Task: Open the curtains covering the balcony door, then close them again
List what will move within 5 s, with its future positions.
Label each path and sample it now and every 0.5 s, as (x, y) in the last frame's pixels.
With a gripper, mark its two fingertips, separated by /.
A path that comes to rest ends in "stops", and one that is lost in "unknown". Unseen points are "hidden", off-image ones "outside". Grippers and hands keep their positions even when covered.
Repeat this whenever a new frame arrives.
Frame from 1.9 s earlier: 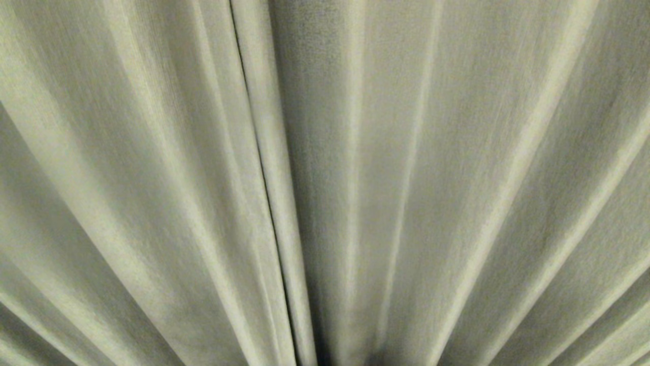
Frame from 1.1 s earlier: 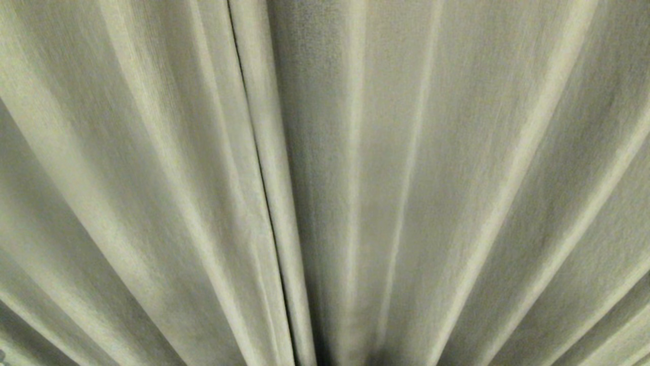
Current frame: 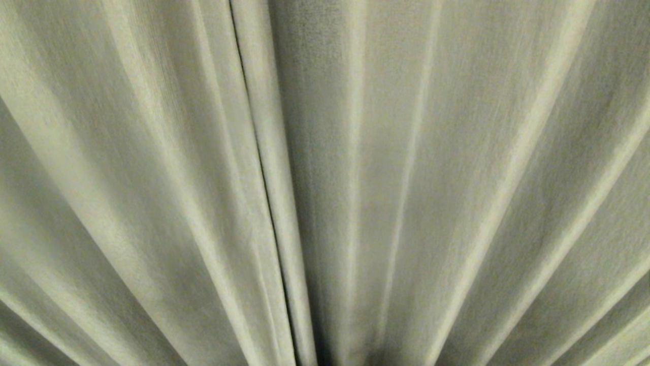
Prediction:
left gripper: outside outside (46, 88)/(46, 133) (81, 82)/(111, 113) (144, 71)/(204, 83) (219, 62)/(254, 68) (237, 58)/(263, 61) (227, 55)/(250, 58) (216, 54)/(237, 56) (204, 52)/(223, 54) (208, 55)/(221, 57)

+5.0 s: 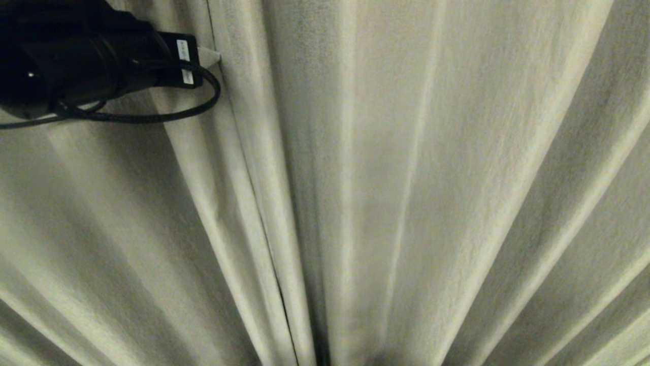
grey-beige heavy curtain: (125, 192) (122, 193) (113, 200) (99, 212) (81, 233) (67, 257) (65, 273) (66, 284) (64, 292) (62, 297) (61, 301)
grey-beige heavy curtain: (449, 178) (448, 178) (447, 178) (442, 177) (431, 176) stops
left gripper: (208, 55)/(221, 57) (202, 49)/(212, 51) (151, 26)/(161, 28) (93, 11)/(103, 13) (28, 10)/(39, 12) outside outside outside outside outside outside

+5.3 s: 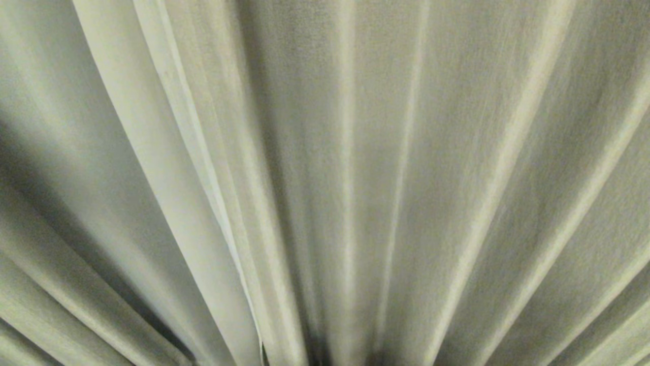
grey-beige heavy curtain: (61, 303) (52, 308) (55, 303) (63, 296) (68, 290) (66, 270) (69, 281) (53, 307) (36, 329) (36, 331) (33, 334)
grey-beige heavy curtain: (435, 176) (441, 177) (464, 181) (496, 185) (527, 192) (549, 200) (561, 207) (577, 225) (593, 263) (605, 296) (610, 312)
white sheer curtain: (137, 183) (137, 183) (137, 183) (137, 183) (137, 183) (137, 183) (137, 183) (128, 186) (122, 188) stops
left gripper: outside outside outside outside outside outside outside (12, 146)/(15, 150) (40, 199)/(46, 205) (64, 259)/(69, 266) (79, 311)/(82, 322)

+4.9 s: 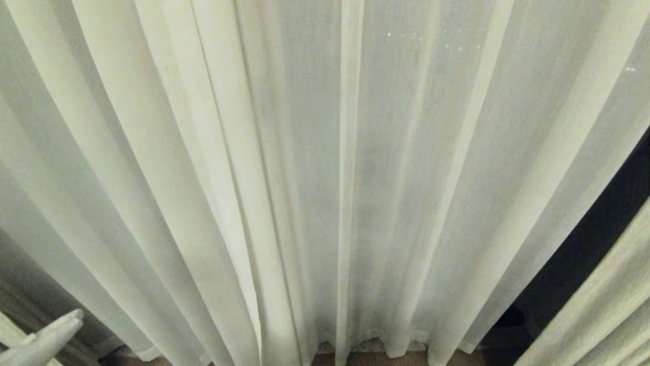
grey-beige heavy curtain: (36, 332) (26, 340) (18, 349) (11, 356) (8, 358) (6, 359) hidden hidden hidden hidden hidden
grey-beige heavy curtain: (609, 310) (610, 317) (613, 323) (618, 332) (627, 343) (635, 352) (641, 357) (643, 358) (638, 354) (633, 348) (632, 347)
white sheer curtain: (421, 165) (424, 165) (427, 165) (431, 166) (436, 169) stops

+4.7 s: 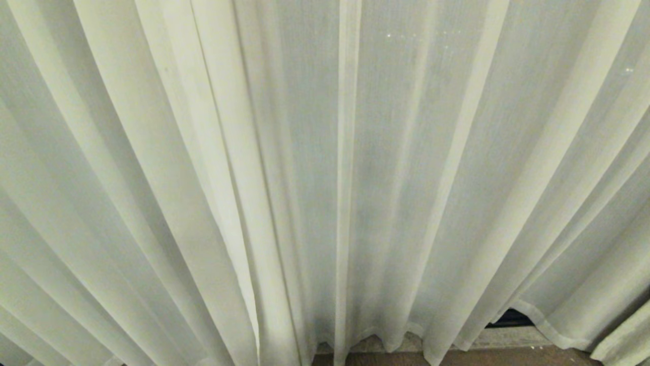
white sheer curtain: (122, 188) (122, 188) (122, 188) (122, 188) (124, 188) (125, 188) (122, 189) (114, 193) (104, 199) (109, 197) (118, 195)
left gripper: outside outside outside (171, 83)/(178, 87) (191, 70)/(199, 73) (196, 77)/(203, 80) (179, 73)/(185, 77) (140, 68)/(146, 72) (87, 60)/(93, 64) (69, 61)/(75, 65) (60, 65)/(65, 69)

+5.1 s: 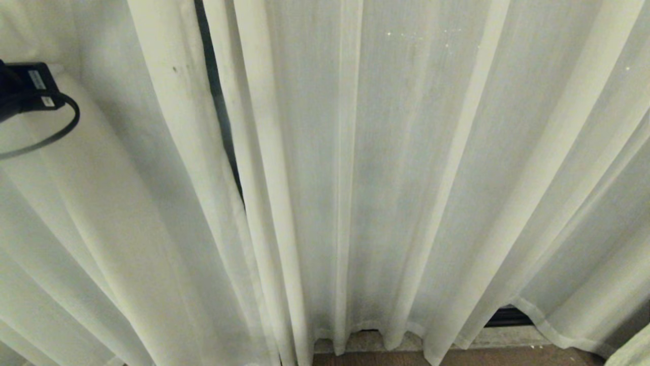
grey-beige heavy curtain: hidden hidden hidden hidden hidden hidden (12, 354) (20, 346) (25, 341) (30, 337) (33, 334)
white sheer curtain: (119, 194) (119, 195) (123, 194) (133, 189) (143, 185) (143, 185) (140, 185) (139, 186) (138, 186) (135, 186) (128, 184)
white sheer curtain: (441, 168) (442, 168) (450, 168) (467, 168) (484, 169) (506, 173) (530, 179) (552, 191) (569, 207) (583, 221) (589, 229)
left gripper: (59, 65)/(64, 69) (56, 67)/(61, 71) (54, 68)/(59, 72) (52, 69)/(57, 73) (49, 70)/(54, 74) (45, 73)/(50, 77) (42, 76)/(47, 80) (42, 79)/(47, 83) (42, 81)/(47, 85) (39, 78)/(44, 83) (29, 67)/(34, 71)

